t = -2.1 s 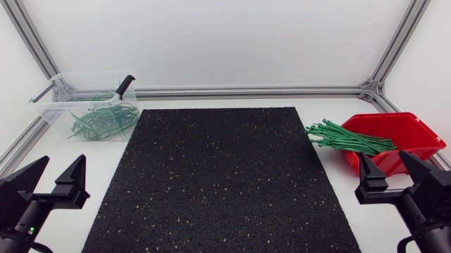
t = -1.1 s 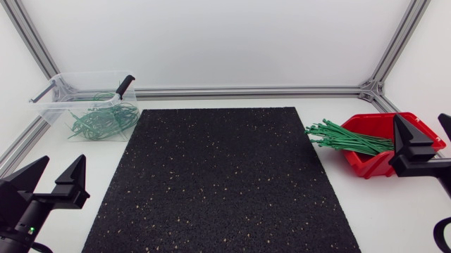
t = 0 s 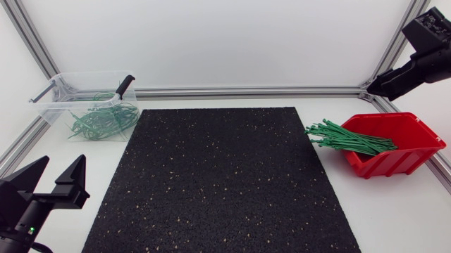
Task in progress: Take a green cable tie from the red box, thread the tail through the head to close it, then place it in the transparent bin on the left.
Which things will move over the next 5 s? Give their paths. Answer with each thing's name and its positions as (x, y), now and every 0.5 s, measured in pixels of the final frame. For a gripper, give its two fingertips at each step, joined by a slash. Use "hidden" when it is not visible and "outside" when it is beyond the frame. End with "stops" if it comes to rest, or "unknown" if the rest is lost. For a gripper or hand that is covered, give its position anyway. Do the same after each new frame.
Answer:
green cable tie: (362, 148) (362, 148) (362, 148) (362, 148) (362, 149) (362, 151) (362, 151) (362, 152) (369, 150) (382, 147) (394, 143)
right gripper: (367, 90)/(377, 77) (354, 143)/(362, 120) (350, 163)/(347, 137) (341, 164)/(339, 146) (339, 161)/(337, 150) (338, 160)/(338, 151) (338, 158)/(338, 152) (337, 156)/(337, 154) (341, 149)/(341, 147) (349, 136)/(349, 134) (358, 124)/(358, 122)

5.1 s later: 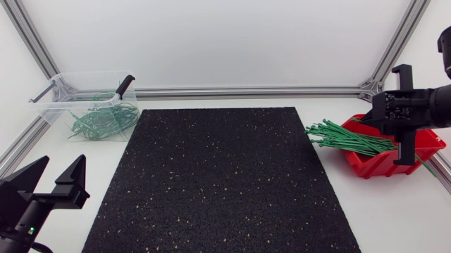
green cable tie: (396, 143) (361, 145) (301, 172) (261, 197) (246, 210) (244, 217) stops
right gripper: (359, 122)/(359, 119) (320, 126)/(320, 123) (255, 158)/(256, 154) (212, 191)/(212, 188) (197, 212)/(196, 208) (195, 214)/(194, 208) (196, 211)/(195, 202) (201, 221)/(199, 209) (203, 227)/(202, 214) (201, 225)/(200, 216) (199, 223)/(199, 218)

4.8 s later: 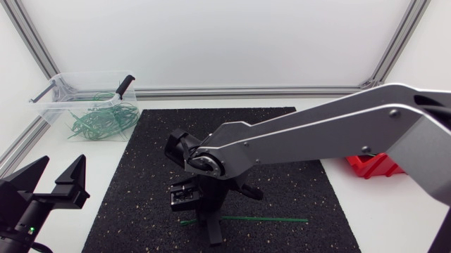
green cable tie: (244, 219) (245, 219) (251, 213) (259, 191) (259, 181) (259, 171) (259, 160) (255, 162) (250, 164) (245, 166) (239, 169)
left gripper: (47, 157)/(84, 155) (47, 157)/(84, 155) (48, 157)/(84, 155) (55, 153)/(87, 152) (83, 136)/(101, 136) (111, 119)/(114, 121) (148, 96)/(149, 97) (182, 88)/(183, 88) (197, 91)/(203, 85) (208, 94)/(221, 82) (212, 90)/(222, 78)
right gripper: (200, 224)/(199, 216) (200, 222)/(200, 219) (208, 206)/(208, 204) (216, 161)/(217, 159) (220, 142)/(221, 140) (224, 123)/(225, 121) (230, 108)/(231, 106) (230, 104)/(231, 103) (229, 103)/(230, 102) (229, 103)/(230, 102) (223, 106)/(225, 105)

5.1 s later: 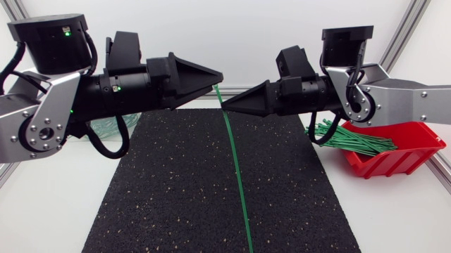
green cable tie: (237, 169) (238, 170) (238, 170) (239, 170) (238, 170) (236, 171) (224, 171) (222, 171) (219, 171) (202, 170) (180, 166)
left gripper: (212, 89)/(223, 77) (216, 91)/(227, 81) (219, 93)/(229, 85) (220, 93)/(227, 88) (221, 92)/(226, 89) (222, 92)/(224, 91) (221, 94)/(223, 93) (219, 94)/(220, 94) (217, 94)/(218, 94) (207, 101)/(208, 101) (188, 103)/(189, 103)
right gripper: (222, 107)/(223, 106) (223, 106)/(225, 105) (224, 105)/(226, 104) (225, 105)/(226, 105) (225, 105)/(226, 105) (224, 105)/(225, 105) (221, 108)/(223, 108) (224, 111)/(224, 109) (226, 114)/(225, 110) (229, 134)/(228, 130) (241, 149)/(238, 146)

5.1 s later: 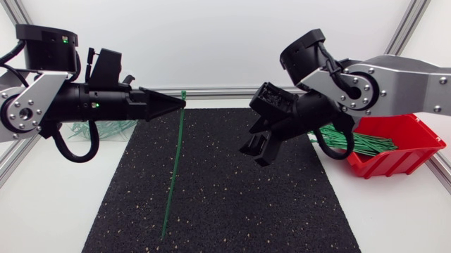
left gripper: (184, 103)/(185, 104) (186, 111)/(186, 113) (188, 110)/(188, 111) (190, 105)/(191, 106) (193, 107)/(193, 108) (194, 108)/(195, 109) (195, 108)/(195, 109) (194, 109)/(194, 110) stops
right gripper: (244, 153)/(240, 149) (247, 160)/(244, 150) (242, 176)/(239, 161) (222, 165)/(219, 149) (196, 162)/(190, 150) (186, 184)/(180, 170) (181, 202)/(175, 187) (175, 210)/(171, 195) (169, 217)/(166, 201) (163, 223)/(161, 207) (163, 222)/(162, 205)

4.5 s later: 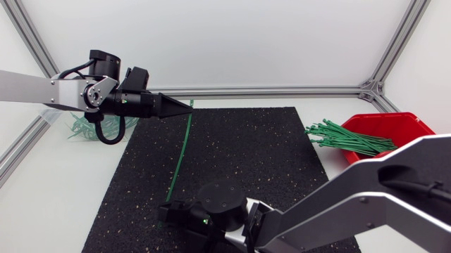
right gripper: (163, 223)/(161, 207) (163, 222)/(162, 205) (165, 222)/(164, 206) (166, 223)/(165, 207) (167, 225)/(165, 210) (165, 224)/(164, 210) (164, 222)/(163, 209) (164, 219)/(163, 211) (163, 217)/(163, 213) (162, 216)/(162, 212) (166, 205)/(166, 201)

